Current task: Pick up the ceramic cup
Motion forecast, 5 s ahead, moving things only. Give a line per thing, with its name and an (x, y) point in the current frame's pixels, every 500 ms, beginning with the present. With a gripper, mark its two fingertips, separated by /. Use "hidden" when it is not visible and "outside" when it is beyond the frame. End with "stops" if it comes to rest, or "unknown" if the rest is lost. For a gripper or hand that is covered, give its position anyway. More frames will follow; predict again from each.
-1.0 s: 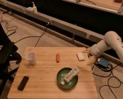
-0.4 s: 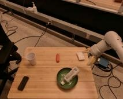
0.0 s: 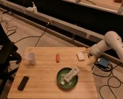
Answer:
robot's right gripper: (87, 66)/(83, 54) (87, 66)/(83, 54) (87, 66)/(83, 54) (85, 65)/(81, 53) (76, 62)/(72, 51) (65, 61)/(60, 50) (53, 61)/(48, 50) (43, 59)/(40, 49) (44, 60)/(40, 49) (42, 60)/(39, 50) (36, 61)/(31, 51)

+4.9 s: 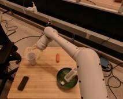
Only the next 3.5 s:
white cup: (32, 58) (32, 58) (32, 58) (32, 59) (32, 59) (32, 57) (33, 52) (35, 49)
robot's right gripper: (37, 60)/(33, 50) (33, 63)/(27, 54) (33, 64)/(28, 56) (33, 65)/(29, 57) (33, 63)/(31, 59) (33, 58)/(32, 58) (36, 53)/(36, 52) (37, 53)/(37, 52)

